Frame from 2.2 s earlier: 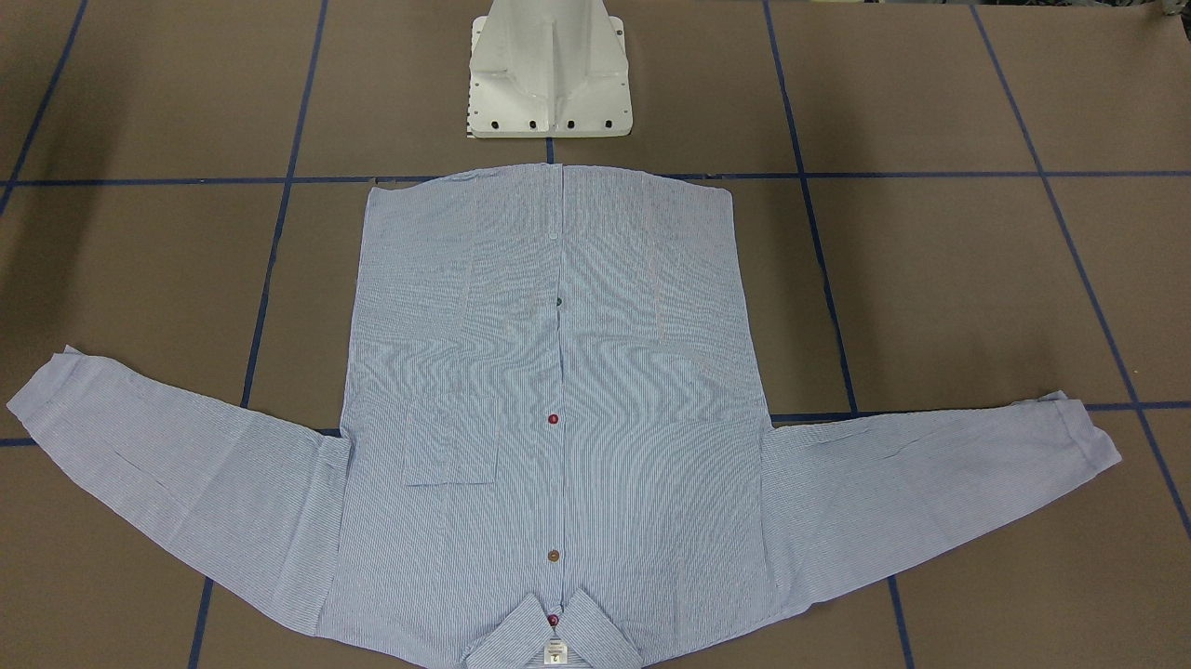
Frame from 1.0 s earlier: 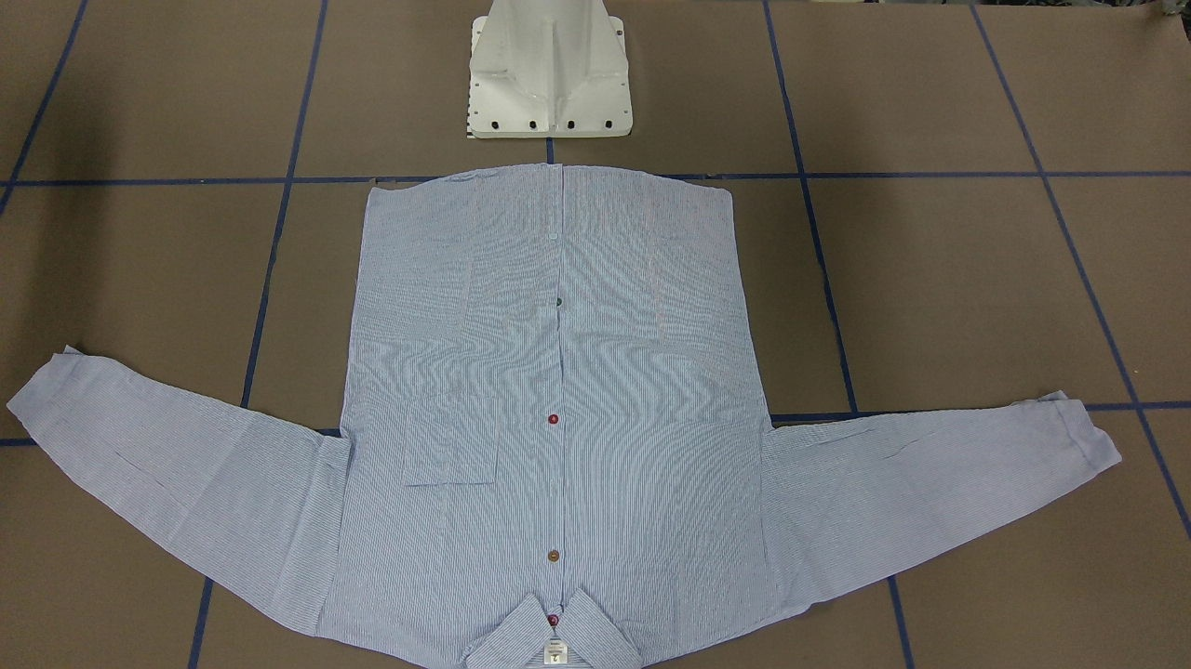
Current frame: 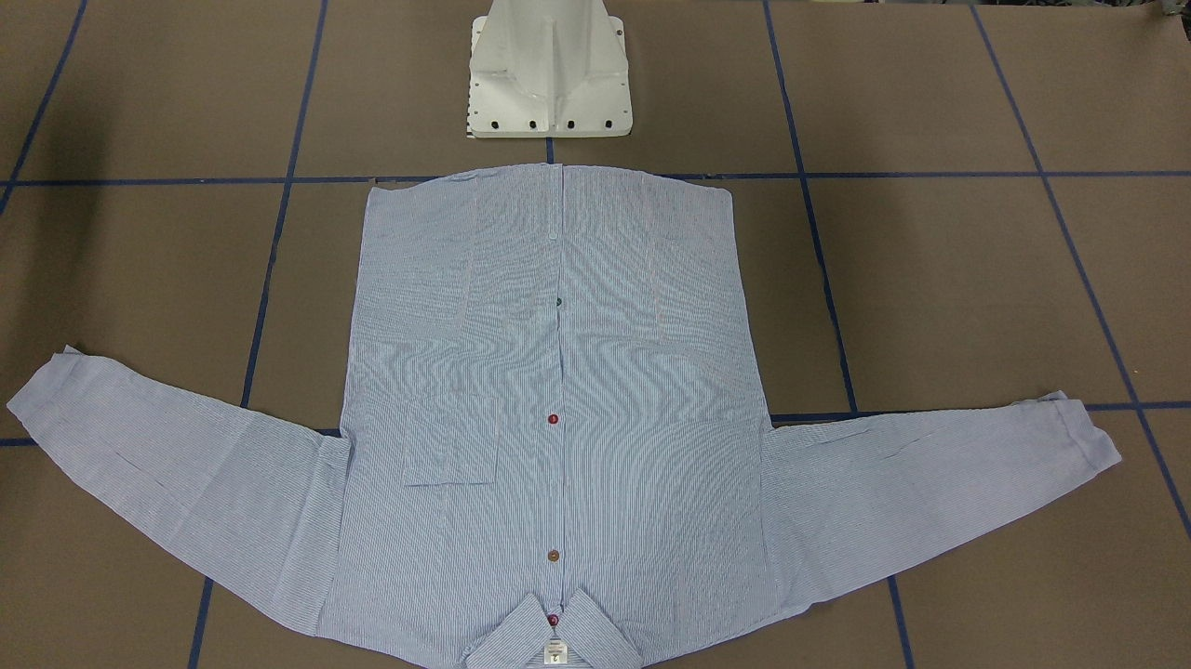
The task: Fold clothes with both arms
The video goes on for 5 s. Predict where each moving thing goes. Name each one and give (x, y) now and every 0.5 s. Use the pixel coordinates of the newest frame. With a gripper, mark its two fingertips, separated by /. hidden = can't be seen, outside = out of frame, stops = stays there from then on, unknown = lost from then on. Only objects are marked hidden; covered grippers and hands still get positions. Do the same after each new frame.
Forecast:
light blue striped shirt: (555, 442) (555, 442) (555, 442) (555, 442) (555, 442) (555, 442) (555, 442) (557, 442) (565, 442) (578, 439) (592, 434)
robot's right gripper: outside outside (43, 351)/outside (64, 360)/(17, 358) (69, 360)/(24, 358) (76, 361)/(34, 359) (79, 365)/(58, 364) (76, 362)/(76, 362) (155, 389)/(155, 389) (385, 414)/(385, 414) (579, 410)/(579, 410)

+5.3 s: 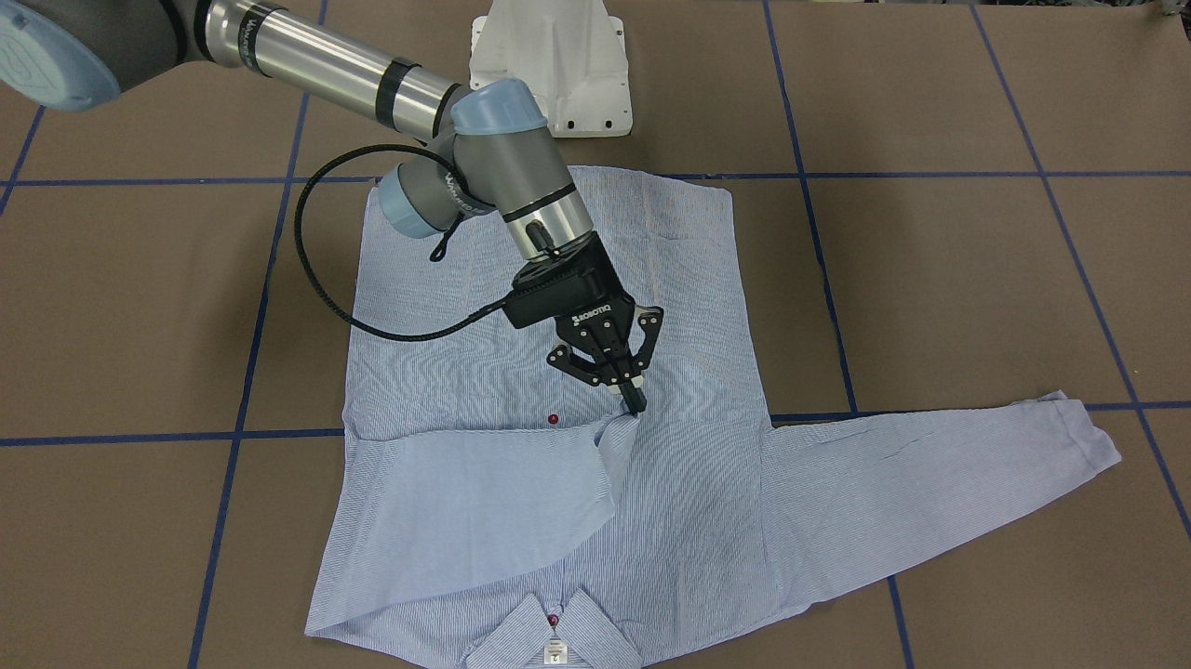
robot's left gripper: outside outside outside outside outside/(1189, 292) (1188, 375)/(1115, 355) (1133, 401)/(1076, 387) (1102, 408)/(1061, 401) (1085, 408)/(1051, 402) (1065, 408)/(1059, 406) (1032, 393)/(1032, 393)
robot's right gripper: (638, 410)/(638, 411) (674, 404)/(670, 405) (692, 395)/(630, 397) (596, 426)/(512, 423) (364, 395)/(269, 405) (87, 370)/outside outside outside stops

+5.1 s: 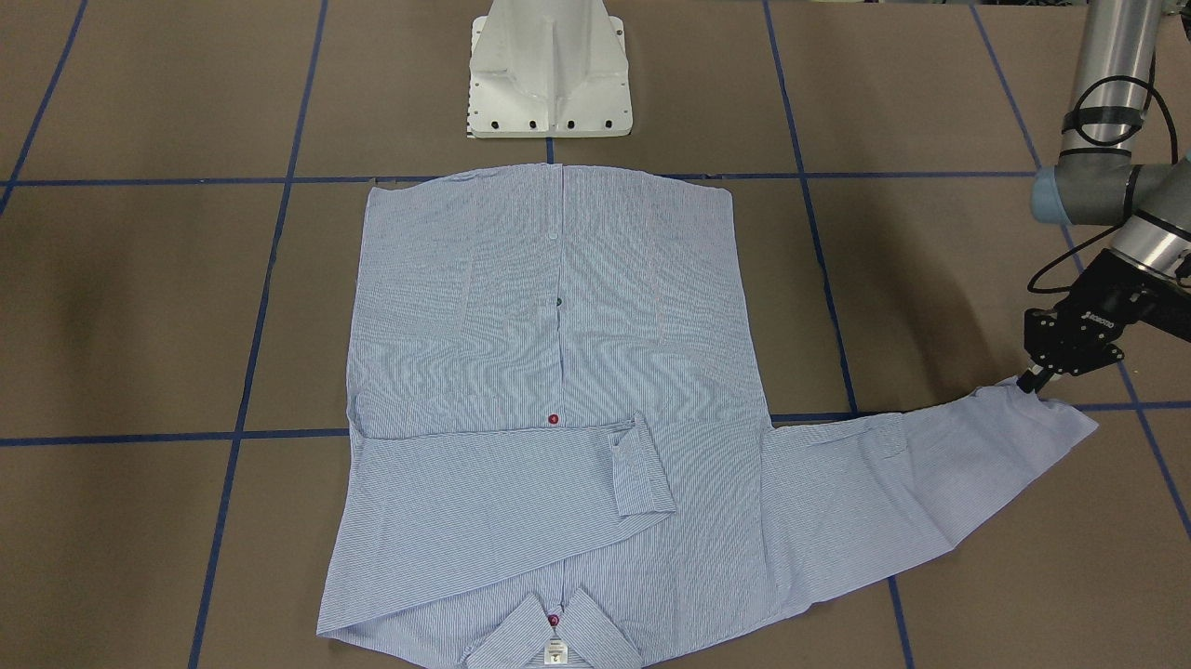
light blue striped shirt: (599, 431) (586, 429) (572, 427) (561, 426) stops
robot's left gripper: (1025, 392)/(1024, 391) (944, 416)/(943, 416) (754, 422)/(754, 422) (589, 406)/(588, 405) (509, 385)/(508, 385) (485, 371)/(481, 369) (485, 356)/(438, 330) (535, 319)/(473, 281) (643, 274)/(582, 238) (751, 239)/(689, 213) (760, 213)/(703, 201)
robot's right gripper: outside outside outside outside outside outside outside outside (144, 242)/(67, 260) (279, 202)/(214, 212) (329, 189)/(268, 194)

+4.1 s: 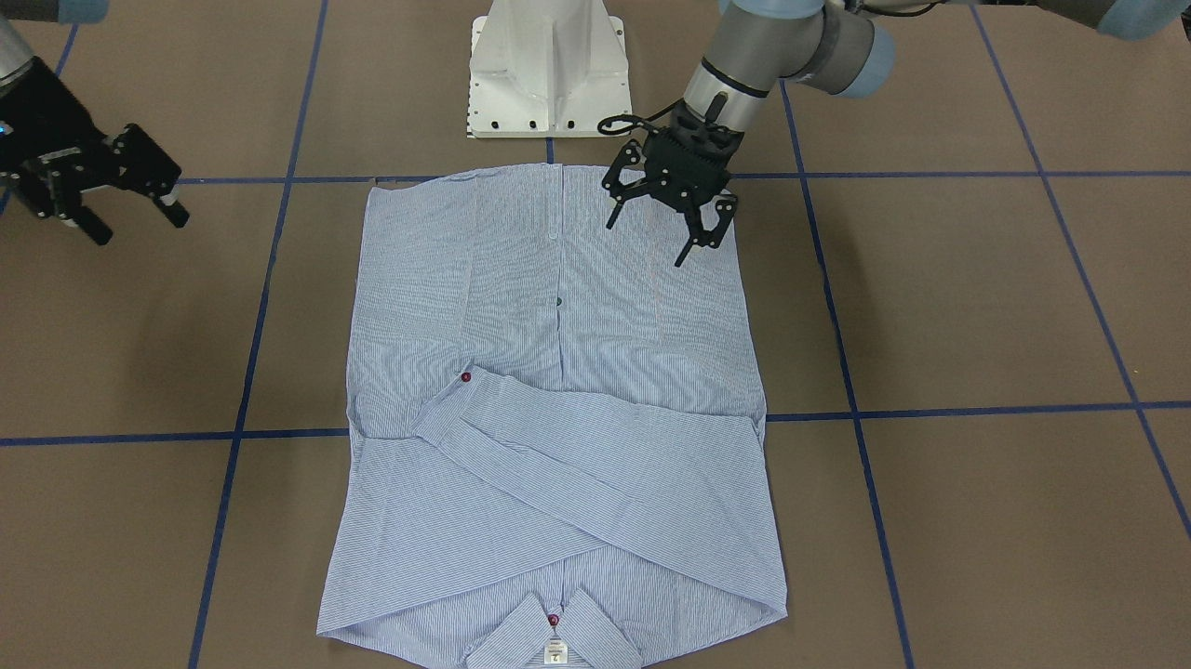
robot's left gripper: (675, 264)/(614, 230) (763, 230)/(701, 210) (756, 207)/(700, 196) (740, 203)/(712, 200) (741, 203)/(714, 200) (741, 201)/(714, 198) (736, 196)/(711, 194) (731, 196)/(708, 193) (729, 199)/(707, 196) (716, 196)/(716, 196) (707, 187)/(706, 187)
robot's right gripper: (186, 226)/(114, 242) (305, 196)/(242, 204) (332, 188)/(271, 193) stops

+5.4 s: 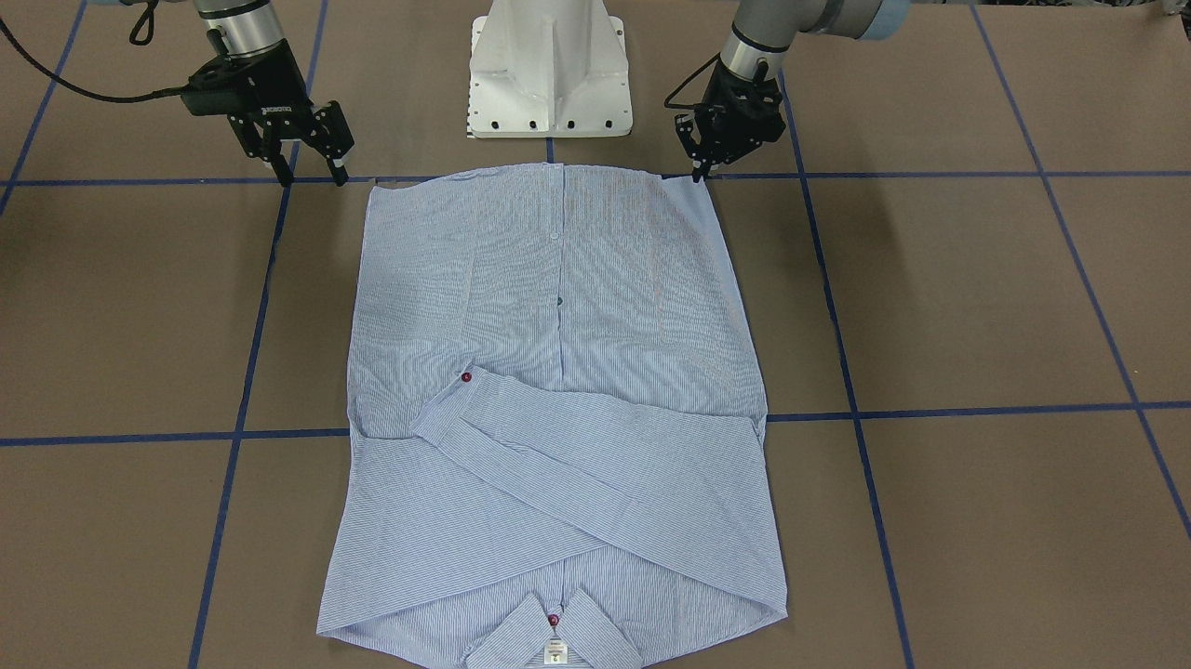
light blue striped shirt: (553, 422) (553, 422) (553, 422) (553, 422) (553, 422) (553, 422) (548, 404) (539, 367) (530, 330) (524, 331) (522, 383)
robot's left gripper: (697, 183)/(697, 183) (692, 184)/(691, 184) (691, 183)/(690, 183) (690, 182)/(689, 182) (690, 182)/(689, 182) (691, 183)/(690, 183) (687, 175)/(687, 175) (688, 109)/(687, 109) (701, 73)/(700, 73) (685, 197)/(684, 196) (709, 272)/(709, 272)
robot's right gripper: (343, 185)/(290, 186) (351, 188)/(327, 187) (388, 200)/(364, 199) (386, 199)/(362, 198) (387, 197)/(363, 196) (382, 196)/(370, 196) (375, 194)/(374, 194) (346, 93)/(345, 93) (336, 55)/(335, 54) (297, 121)/(295, 120) (270, 254)/(269, 253)

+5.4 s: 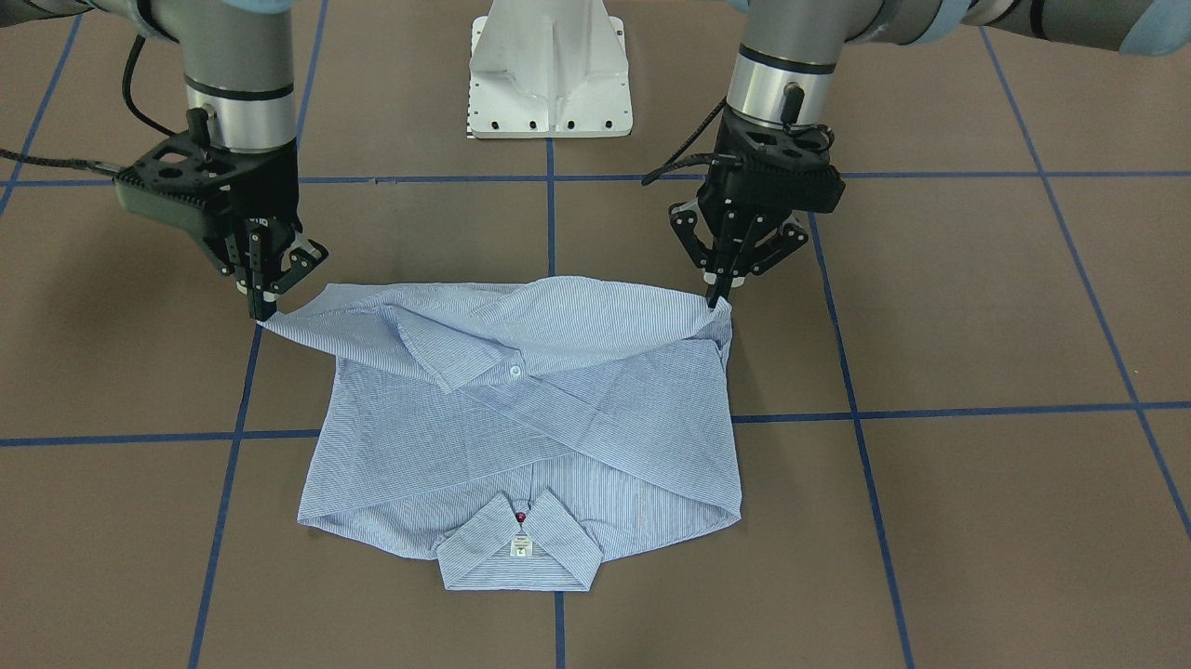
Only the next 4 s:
robot's left gripper: (714, 331)/(714, 331) (715, 430)/(714, 430) (715, 476)/(715, 476) (719, 486)/(718, 485) (728, 491)/(728, 491) (762, 489)/(718, 474) (798, 401)/(731, 373) (764, 348)/(705, 325) (734, 334)/(694, 320)
robot's right gripper: (266, 338)/(264, 338) (292, 408)/(290, 408) (286, 471)/(284, 471) (257, 486)/(256, 486) (256, 492)/(253, 492) (291, 486)/(240, 483) (313, 463)/(228, 462) stops

